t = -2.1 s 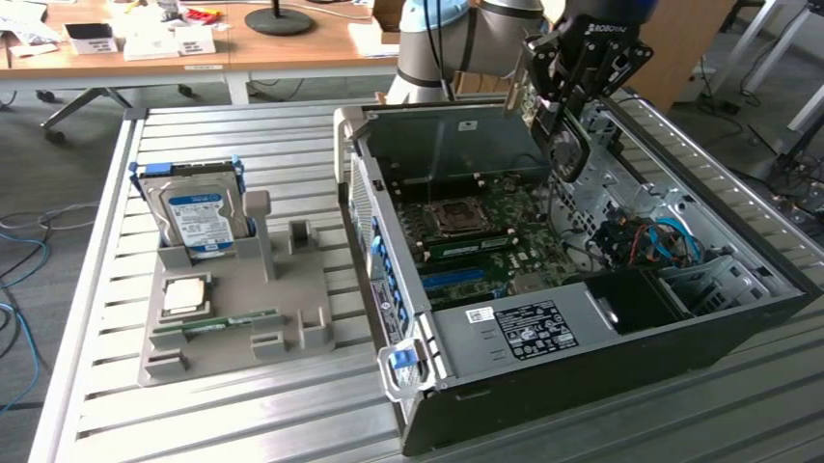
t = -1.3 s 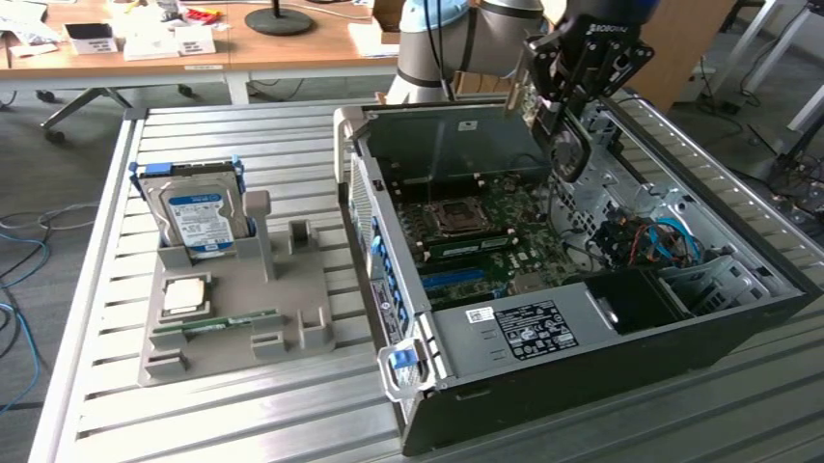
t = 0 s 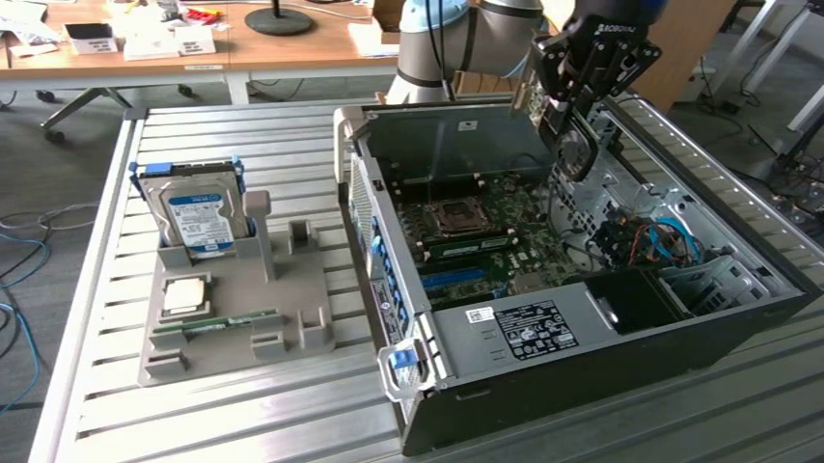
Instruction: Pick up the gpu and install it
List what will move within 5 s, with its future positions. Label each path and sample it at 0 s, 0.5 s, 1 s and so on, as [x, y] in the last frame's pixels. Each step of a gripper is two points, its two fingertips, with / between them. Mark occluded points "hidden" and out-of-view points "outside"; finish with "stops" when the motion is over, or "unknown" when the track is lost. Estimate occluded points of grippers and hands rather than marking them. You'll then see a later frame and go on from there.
graphics card with black fan: [559, 121] [562, 121] [564, 120] [569, 119] [575, 118] [578, 118] [580, 118] [581, 118] [585, 117] [590, 116] [594, 116]
gripper: [571, 125]/[557, 125] [573, 124]/[559, 125] [575, 124]/[562, 125] [580, 124]/[567, 125] [587, 123]/[574, 124] [592, 123]/[578, 124] [592, 123]/[578, 124] [593, 123]/[580, 124] [598, 122]/[585, 123] [603, 122]/[590, 123] [606, 122]/[593, 123]

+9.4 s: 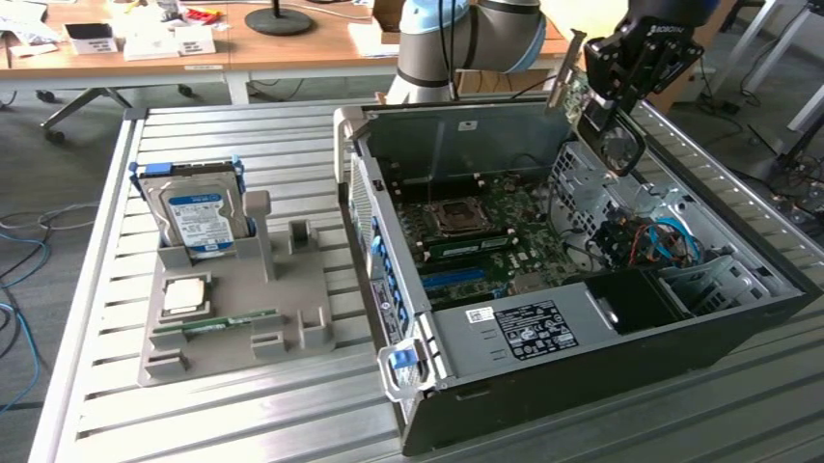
graphics card with black fan: [600, 114] [598, 116] [595, 117] [593, 118] [591, 119] [589, 119] [587, 120] stops

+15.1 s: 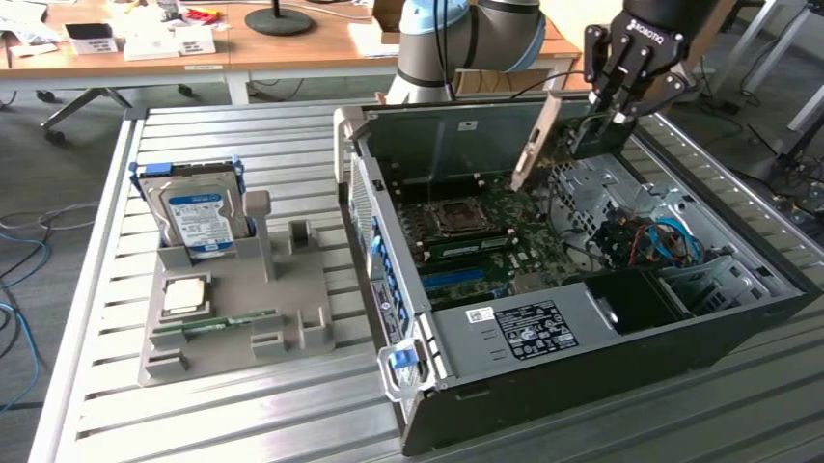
graphics card with black fan: [573, 136] [572, 136] [571, 137] [569, 138] [567, 140] [565, 142] [563, 143] [561, 143] stops
gripper: [592, 126]/[603, 134] [592, 126]/[602, 135] [592, 126]/[601, 135] [593, 128]/[603, 136] [588, 130]/[597, 139] [584, 133]/[592, 142] [584, 133]/[592, 142] [582, 133]/[591, 142] [577, 134]/[586, 143] stops

